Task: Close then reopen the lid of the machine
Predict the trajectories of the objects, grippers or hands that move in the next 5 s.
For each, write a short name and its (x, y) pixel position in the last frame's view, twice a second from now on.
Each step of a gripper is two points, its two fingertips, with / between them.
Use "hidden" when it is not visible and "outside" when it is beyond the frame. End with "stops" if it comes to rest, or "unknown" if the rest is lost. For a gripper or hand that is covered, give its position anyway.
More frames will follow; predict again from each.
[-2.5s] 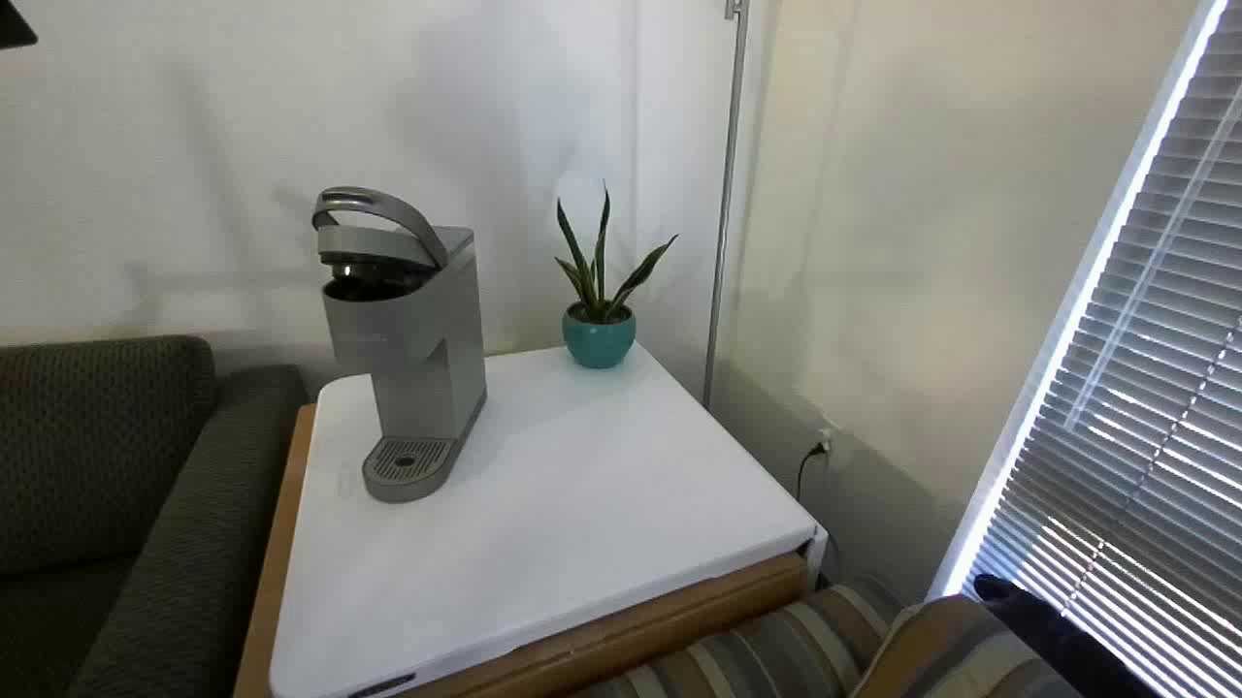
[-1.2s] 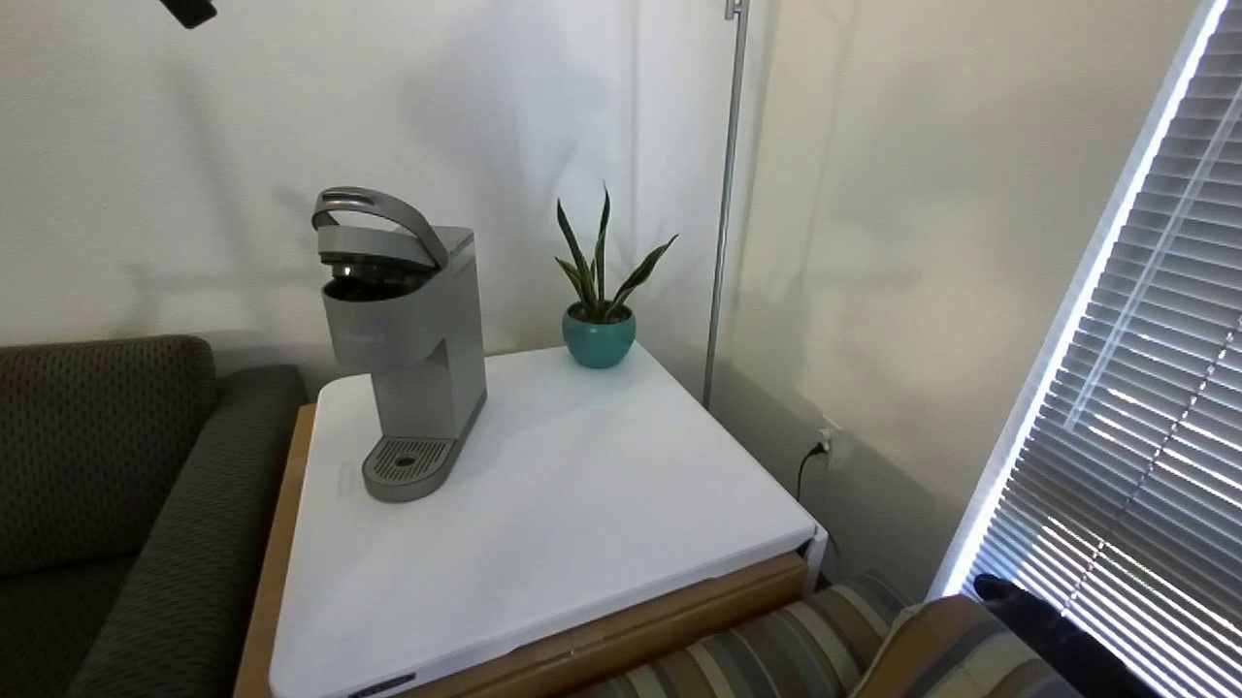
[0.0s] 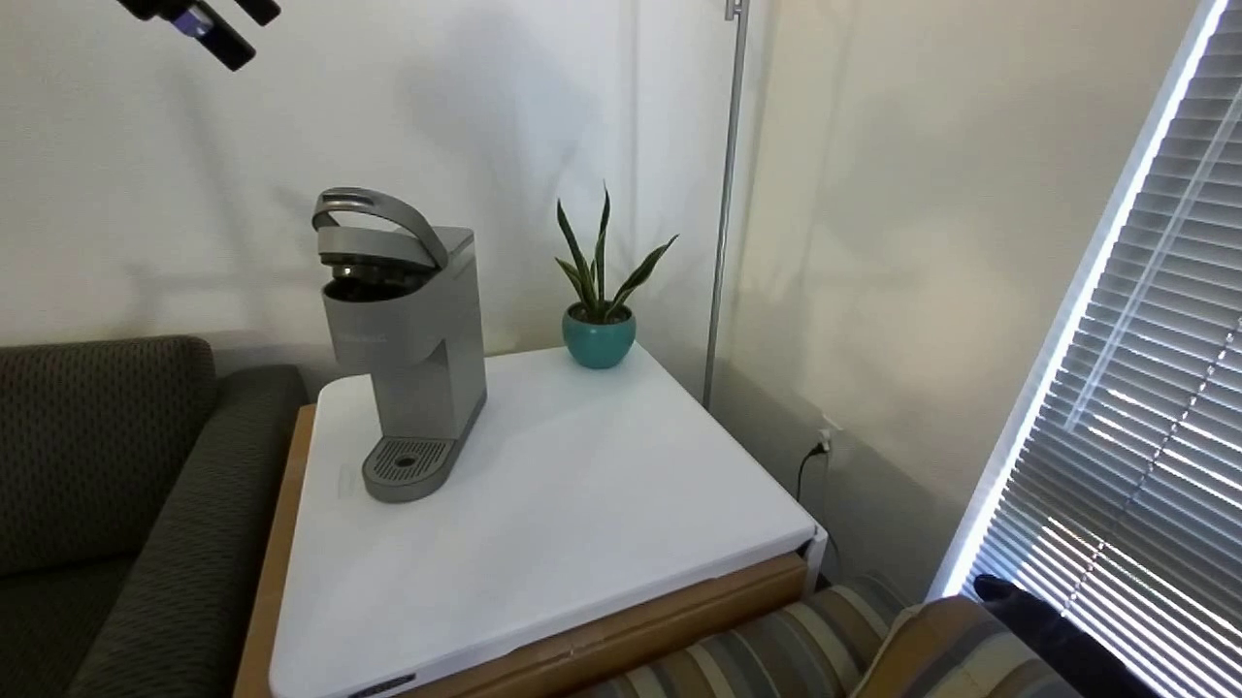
gripper: (247, 58)/(271, 18) (244, 59)/(271, 16) (251, 63)/(280, 15) (277, 89)/(299, 36) (298, 132)/(317, 79) (326, 157)/(342, 105) (362, 138)/(373, 85) (377, 151)/(386, 97) (368, 161)/(377, 108) (380, 158)/(385, 127) (372, 165)/(372, 164)

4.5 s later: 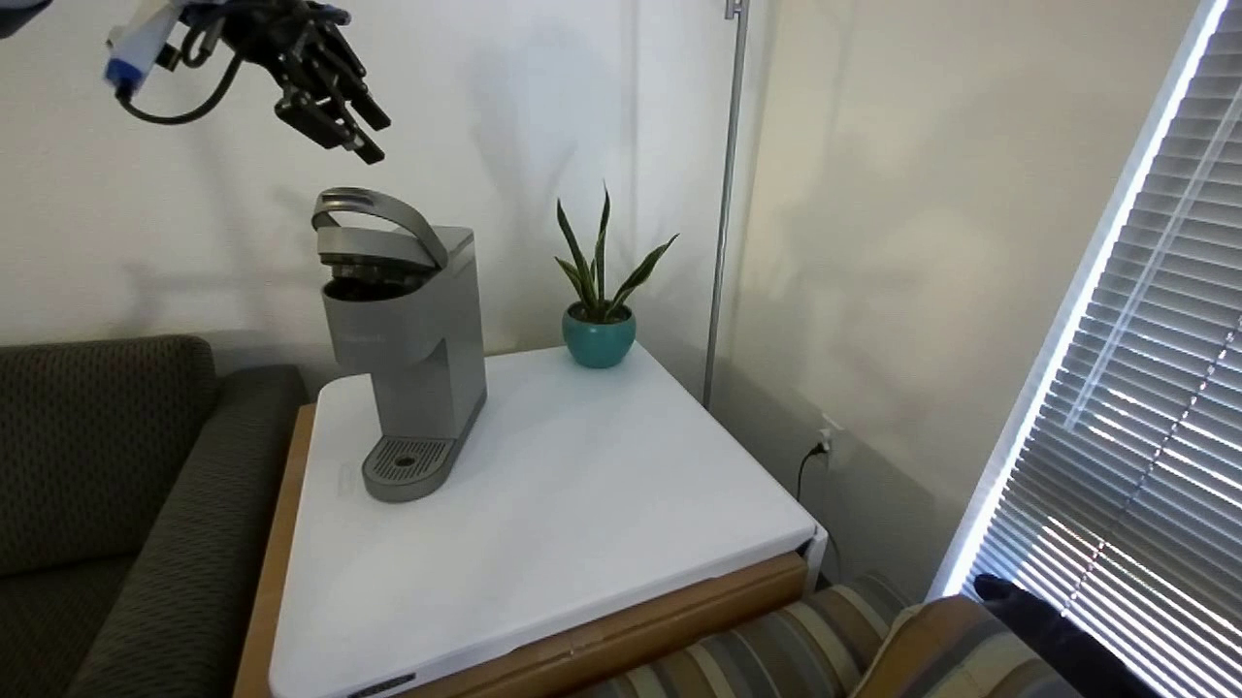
grey coffee machine lid with handle: (378, 229) (378, 229) (378, 229) (378, 229) (378, 234) (378, 244) (378, 254) (378, 262) (380, 265) stops
gripper: (379, 158)/(384, 126) (374, 165)/(374, 161) (360, 163)/(360, 162) (351, 168)/(352, 167) (333, 193)/(334, 193) (315, 211)/(316, 211) (316, 231)/(316, 231) (320, 248)/(320, 247) (321, 254)/(321, 253) (326, 288)/(326, 288) (339, 293)/(340, 293)

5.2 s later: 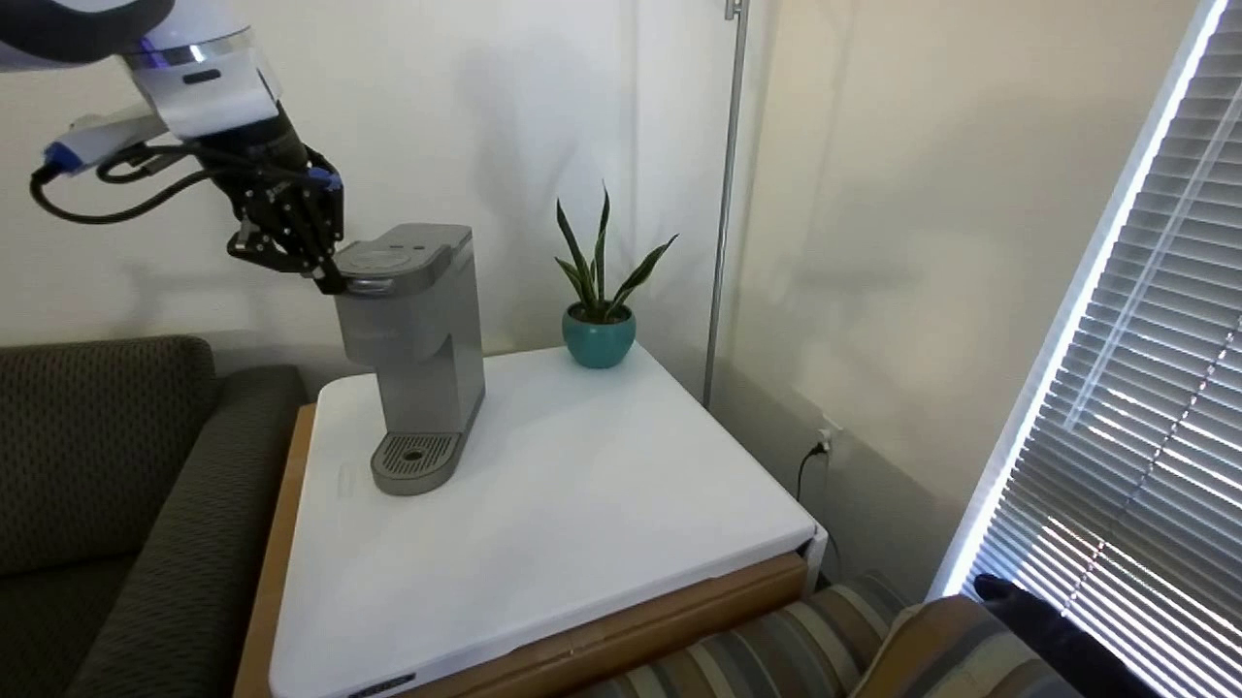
gripper: (339, 292)/(339, 292) (310, 245)/(310, 244) (293, 202)/(294, 202) (293, 199)/(293, 198) (306, 225)/(307, 224) (327, 287)/(328, 287) (328, 315)/(341, 301) (315, 329)/(352, 291) (368, 320)/(382, 305) (398, 316)/(399, 315) (426, 309)/(427, 308)

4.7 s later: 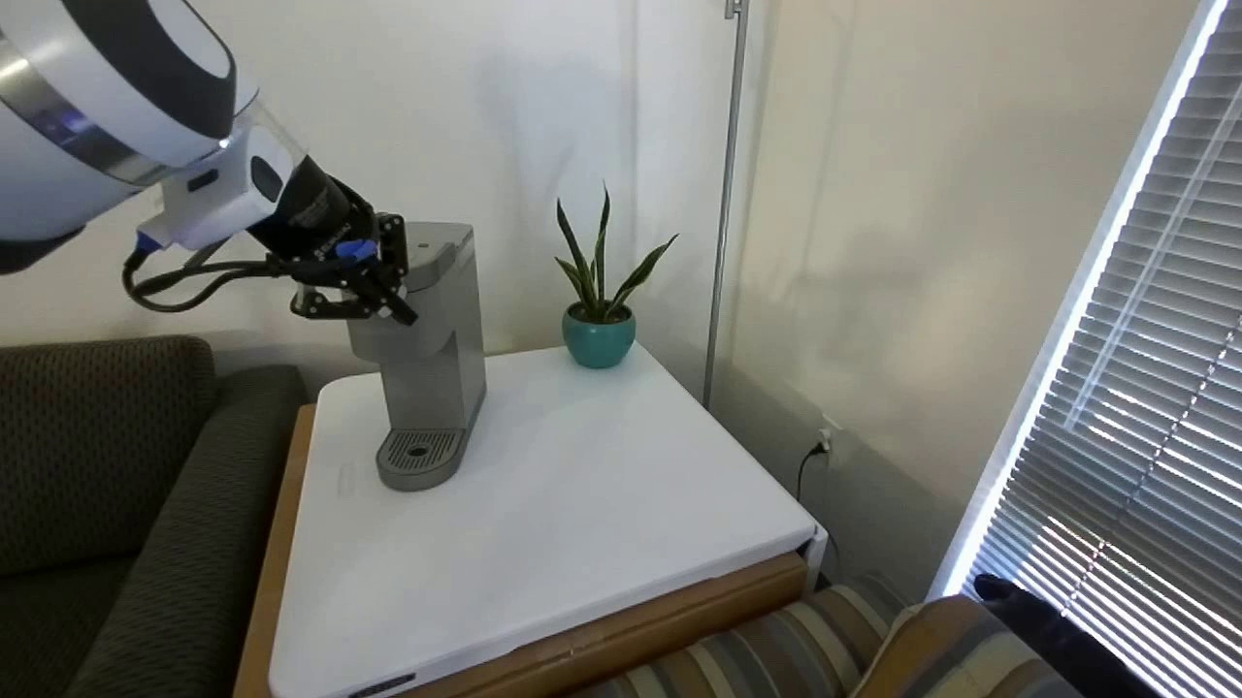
gripper: (412, 320)/(412, 319) (432, 278)/(433, 277) (372, 238)/(372, 237) (375, 252)/(376, 251) (404, 254)/(405, 253) (409, 286)/(409, 285) (386, 327)/(387, 326) (389, 323)/(390, 322) (395, 309)/(396, 308) stops

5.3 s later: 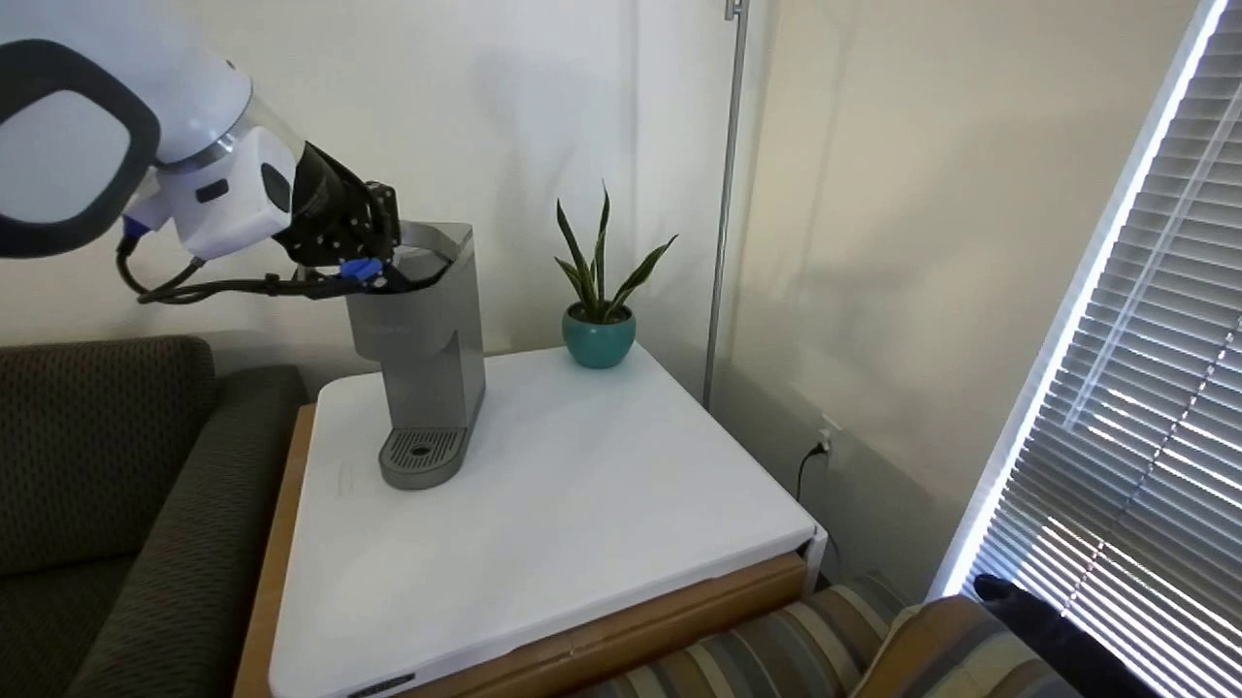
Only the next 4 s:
grey coffee machine lid with handle: (398, 260) (398, 255) (398, 248) (399, 234) stops
gripper: (405, 288)/(406, 287) (407, 267)/(407, 266) (408, 256)/(408, 255) (411, 233)/(411, 232) (414, 210)/(414, 209) (418, 152)/(418, 151) (422, 137)/(422, 136) (438, 152)/(443, 132) (444, 167)/(458, 102)

